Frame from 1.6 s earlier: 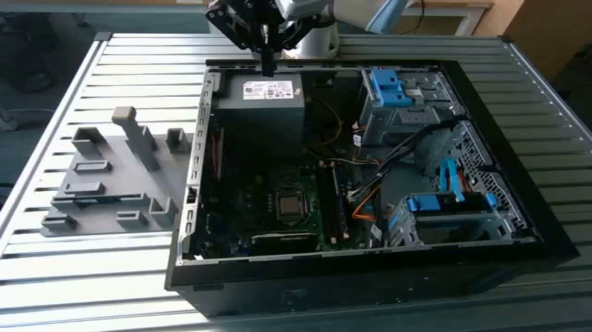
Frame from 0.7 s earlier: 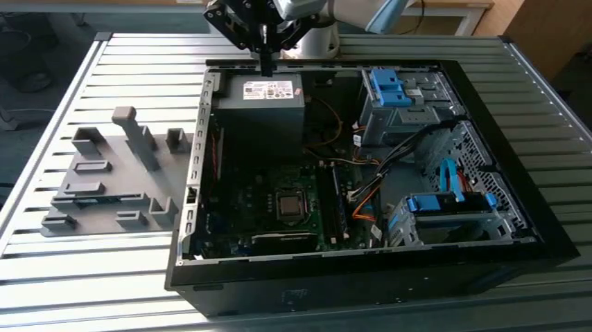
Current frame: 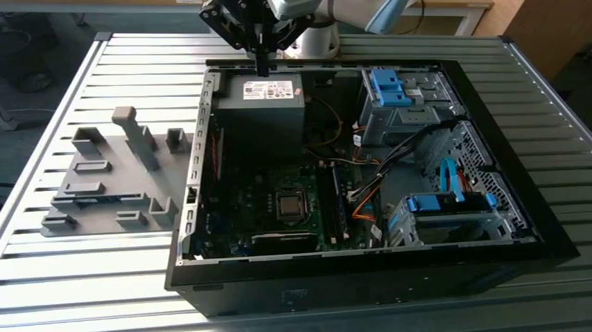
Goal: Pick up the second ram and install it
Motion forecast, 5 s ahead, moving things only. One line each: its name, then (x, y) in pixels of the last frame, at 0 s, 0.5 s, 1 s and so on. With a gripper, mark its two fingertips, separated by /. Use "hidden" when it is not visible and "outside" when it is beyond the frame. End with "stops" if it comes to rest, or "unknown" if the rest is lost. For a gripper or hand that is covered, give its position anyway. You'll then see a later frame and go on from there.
gripper: (265, 76)/(264, 76) (264, 76)/(264, 76) (264, 76)/(264, 76) (263, 76)/(263, 76) (262, 76)/(261, 76) (261, 76)/(260, 76) (260, 76)/(259, 76) (259, 76)/(258, 76) (258, 76)/(258, 76) (257, 76)/(257, 76) (252, 77)/(252, 77)

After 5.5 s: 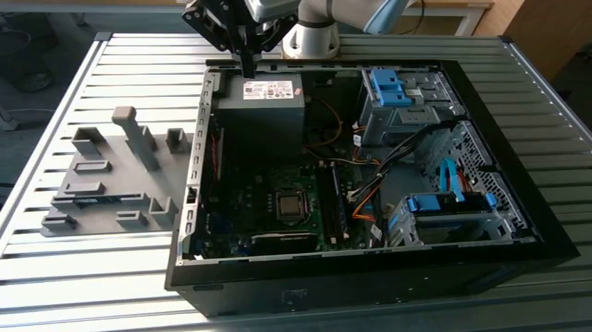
gripper: (251, 77)/(251, 77) (250, 77)/(250, 77) (249, 77)/(249, 77) (247, 77)/(247, 77) (246, 77)/(246, 77) (243, 77)/(243, 77) (241, 78)/(241, 78) stops

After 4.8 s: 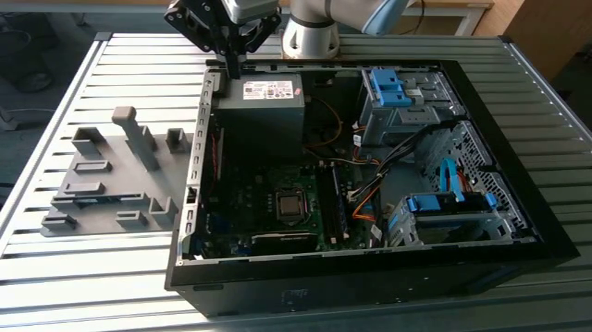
gripper: (237, 78)/(237, 78) (236, 78)/(236, 78) (235, 78)/(235, 78) (234, 78)/(234, 78) (233, 78)/(233, 78) (232, 78)/(232, 78) (230, 78)/(230, 78) (227, 78)/(227, 78) (223, 79)/(223, 79) (220, 79)/(219, 79) (217, 79)/(217, 79)

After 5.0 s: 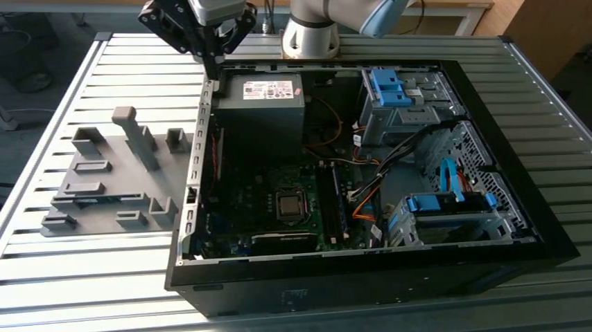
gripper: (217, 79)/(217, 79) (215, 79)/(214, 79) (212, 79)/(211, 79) (207, 79)/(207, 79) (201, 79)/(201, 79) (197, 79)/(196, 79) (193, 79)/(193, 79) (189, 79)/(189, 79) (185, 79)/(185, 79) stops

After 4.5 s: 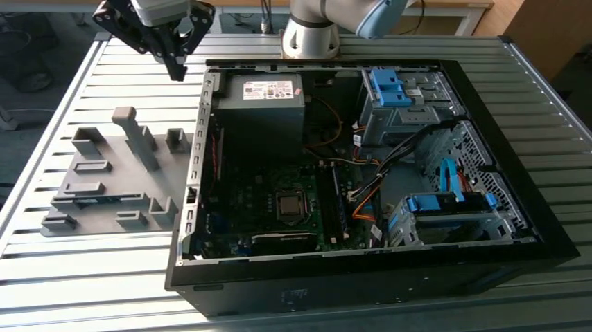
gripper: (182, 79)/(182, 79) (181, 79)/(181, 79) (178, 79)/(177, 79) (173, 80)/(173, 80) (168, 80)/(168, 80) (166, 80)/(165, 80) (164, 80)/(163, 80) (160, 80)/(160, 80) (158, 82)/(157, 82) (148, 84)/(148, 84) (131, 86)/(131, 86)

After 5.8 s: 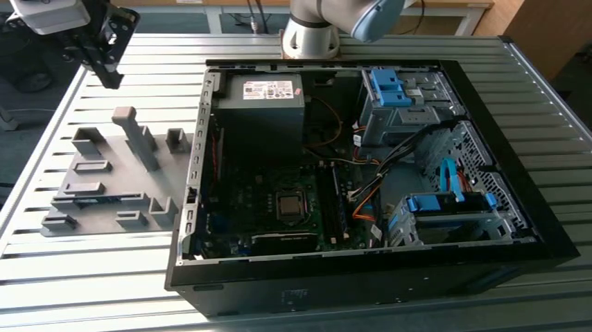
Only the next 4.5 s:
gripper: (119, 87)/(118, 87) (113, 87)/(112, 87) (107, 88)/(106, 88) (98, 88)/(98, 88) (90, 88)/(90, 88) (83, 88)/(82, 88) (76, 88)/(75, 88) (69, 88)/(69, 88) stops

